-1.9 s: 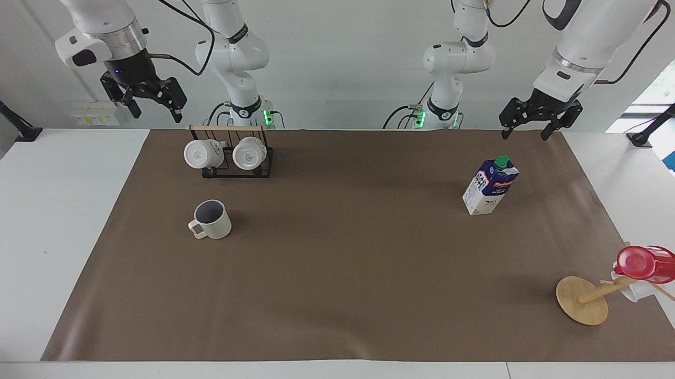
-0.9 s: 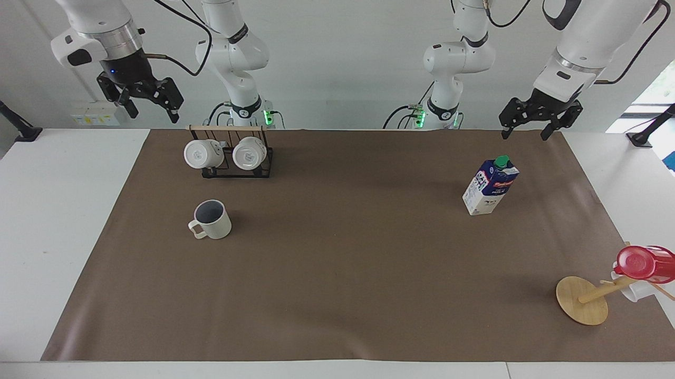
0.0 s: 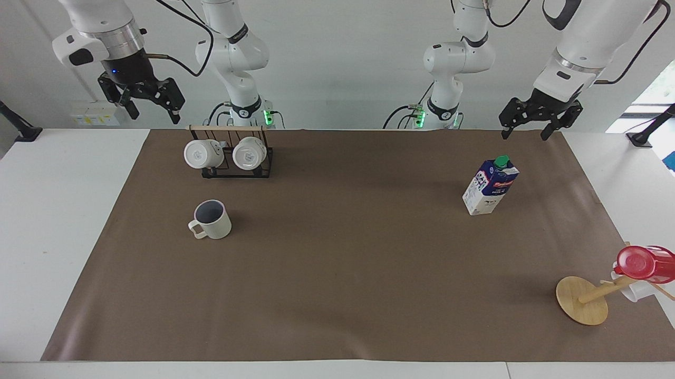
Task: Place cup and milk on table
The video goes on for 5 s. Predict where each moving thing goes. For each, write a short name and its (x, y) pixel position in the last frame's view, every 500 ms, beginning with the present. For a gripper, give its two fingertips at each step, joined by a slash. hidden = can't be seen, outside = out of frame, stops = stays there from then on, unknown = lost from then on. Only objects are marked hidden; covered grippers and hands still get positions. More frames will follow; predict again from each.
robot's right gripper: (136, 113)/(174, 118) (135, 114)/(174, 118) (141, 118)/(179, 123) (155, 139)/(193, 142) (183, 180)/(218, 184) (198, 210)/(229, 216) (207, 218)/(236, 224) (207, 219)/(235, 225) (212, 221)/(232, 226) (222, 224)/(223, 225) (220, 229)/(222, 229)

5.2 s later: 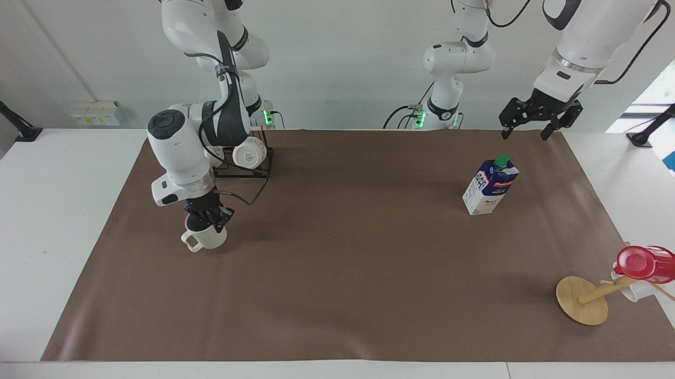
white mug with dark interior: (206, 232) (229, 221) (271, 211) (296, 208) (299, 206) (332, 211) stops
robot's left gripper: (506, 137)/(543, 138) (506, 137)/(543, 138) (506, 137)/(543, 138) (507, 137)/(544, 137) (508, 137)/(545, 137) (508, 138)/(544, 138) (503, 143)/(537, 142) (496, 158)/(529, 157) (495, 163)/(526, 162) (492, 166)/(523, 164) (490, 171)/(520, 170)
robot's right gripper: (218, 230)/(219, 230) (235, 221)/(236, 221) (286, 211)/(288, 211) (318, 208)/(320, 209) (341, 211)/(342, 212) (345, 213)/(346, 213) (346, 212)/(347, 212) (340, 211)/(352, 215) (333, 206)/(361, 215) (289, 195)/(321, 202) (232, 178)/(265, 184)

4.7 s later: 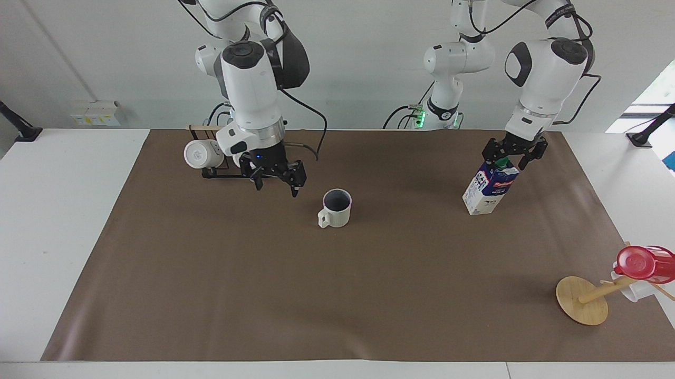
blue and white milk carton: (489, 186) (489, 186) (489, 186) (489, 186) (458, 185) (429, 186) (405, 194) (389, 202) stops
robot's left gripper: (491, 169)/(521, 168) (488, 173)/(517, 172) (489, 175)/(510, 174) (492, 175)/(508, 173) (462, 168)/(479, 167) (419, 172)/(436, 171) (386, 186)/(403, 184) (385, 190)/(403, 188) (383, 190)/(403, 188) (376, 187)/(406, 184) (392, 178)/(423, 174)
robot's right gripper: (265, 190)/(297, 196) (202, 166)/(236, 173) (161, 155)/(195, 159) (146, 146)/(181, 150) (135, 117)/(173, 120) (139, 110)/(177, 113) stops

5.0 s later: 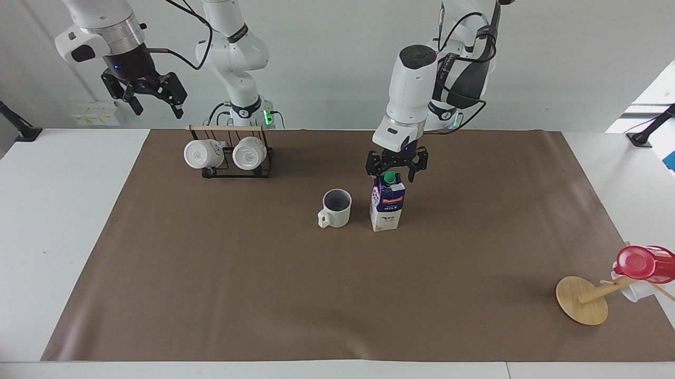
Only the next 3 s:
robot's left gripper: (392, 178)/(424, 173) (424, 165)/(458, 160) (482, 153)/(520, 151) (500, 149)/(538, 147) stops

